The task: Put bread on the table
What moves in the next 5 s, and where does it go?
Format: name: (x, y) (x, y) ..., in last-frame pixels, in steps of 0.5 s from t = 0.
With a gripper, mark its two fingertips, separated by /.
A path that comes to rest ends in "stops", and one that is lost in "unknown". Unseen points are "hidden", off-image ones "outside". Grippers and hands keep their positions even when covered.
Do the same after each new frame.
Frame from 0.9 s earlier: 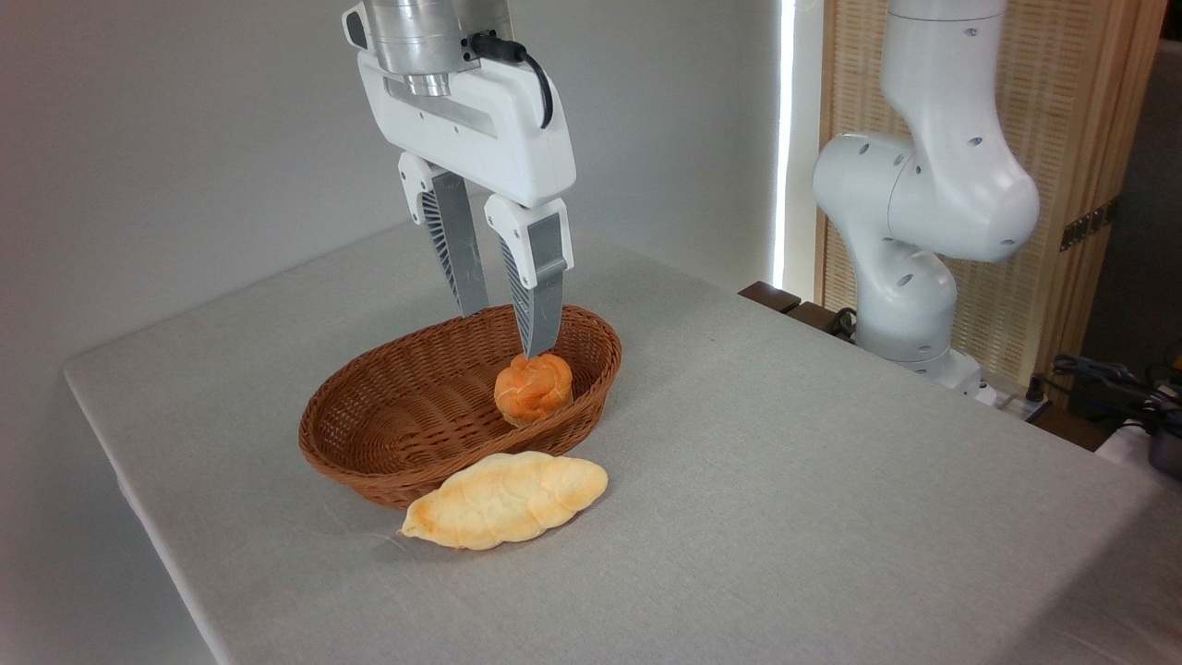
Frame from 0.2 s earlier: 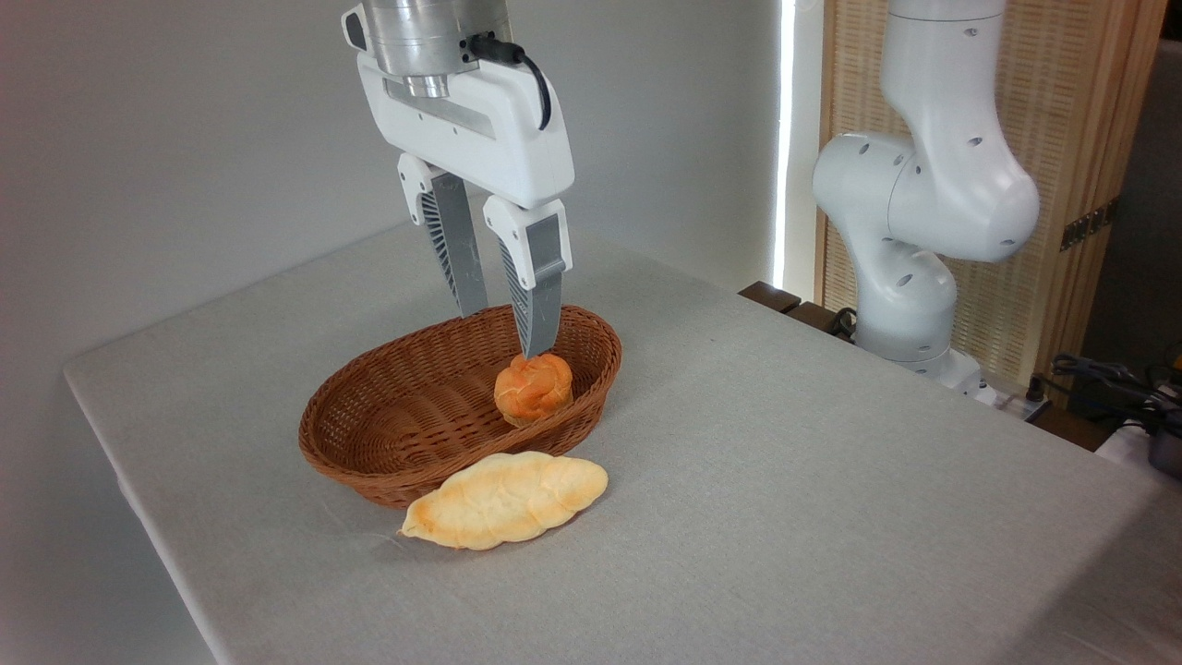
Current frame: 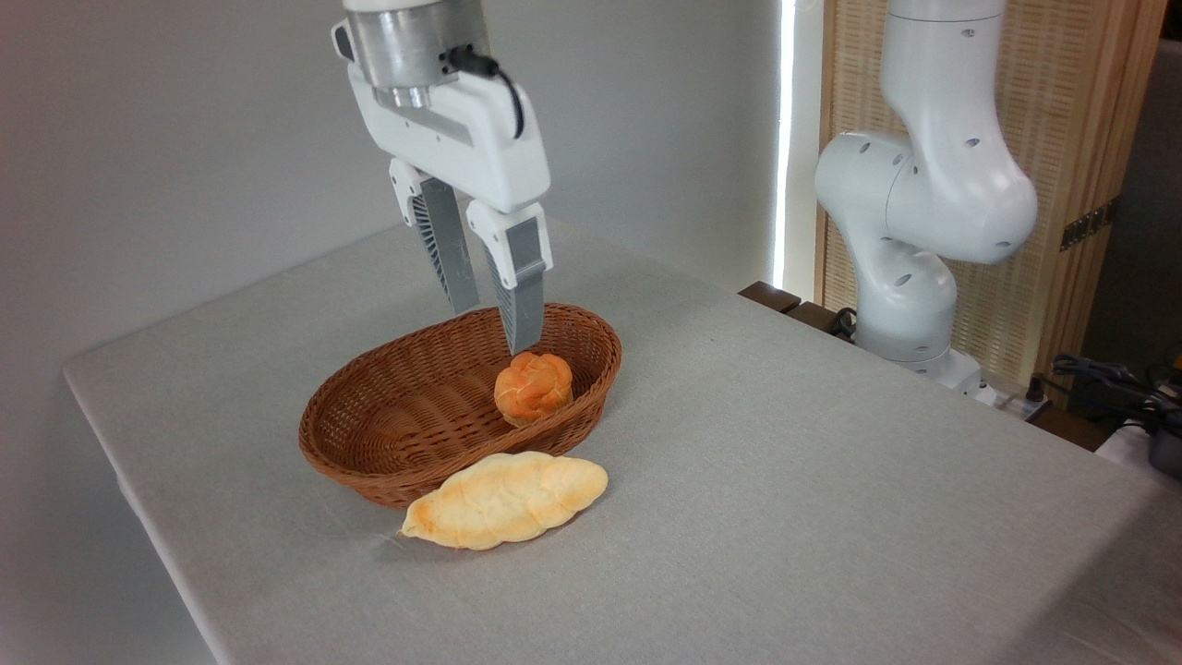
round orange bread roll: (534, 392) (534, 392) (534, 392) (534, 392) (533, 392) (532, 392) (513, 388) (494, 376) (544, 372) (629, 461) (623, 499)
robot gripper: (464, 312)/(523, 353) (512, 327)/(539, 360) (508, 364)/(519, 395) (514, 372)/(522, 402) (518, 380)/(524, 405) (519, 387)/(521, 402) (498, 382)/(500, 393) (476, 366)/(480, 379) (520, 356)/(527, 371) (600, 448)/(610, 465) (607, 467)/(636, 496)

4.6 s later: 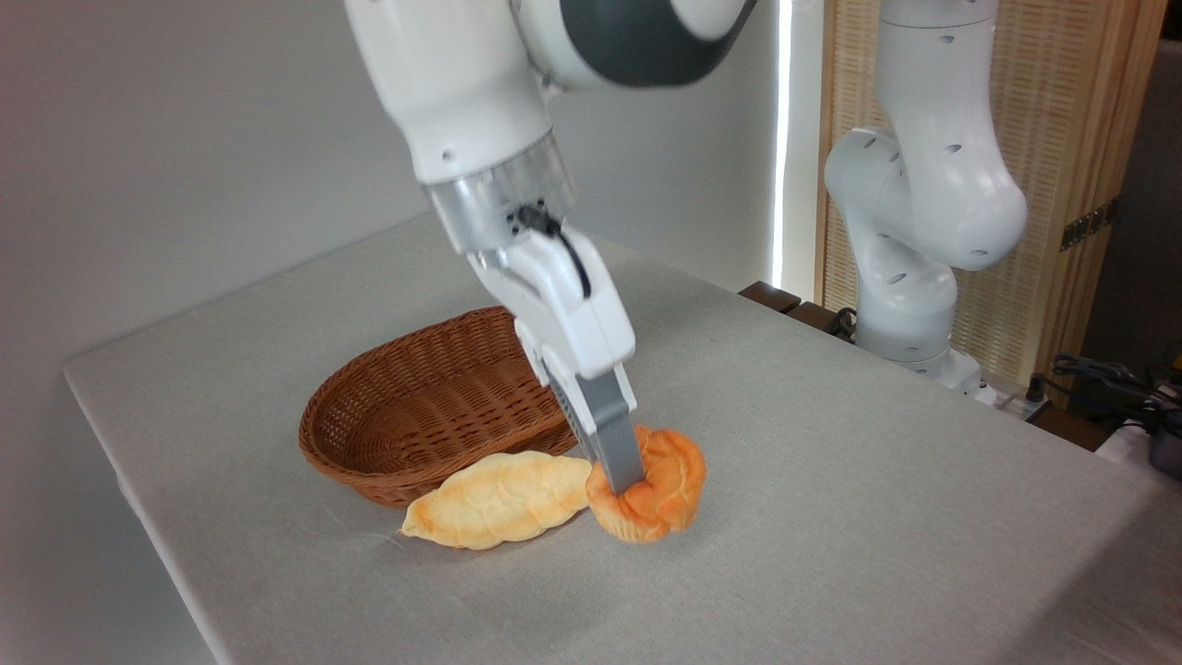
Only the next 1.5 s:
round orange bread roll: (646, 484) (617, 502) (588, 521) (576, 528)
robot gripper: (617, 471)/(628, 490) (605, 466)/(638, 498) (592, 460)/(648, 506) (503, 381)/(569, 425)

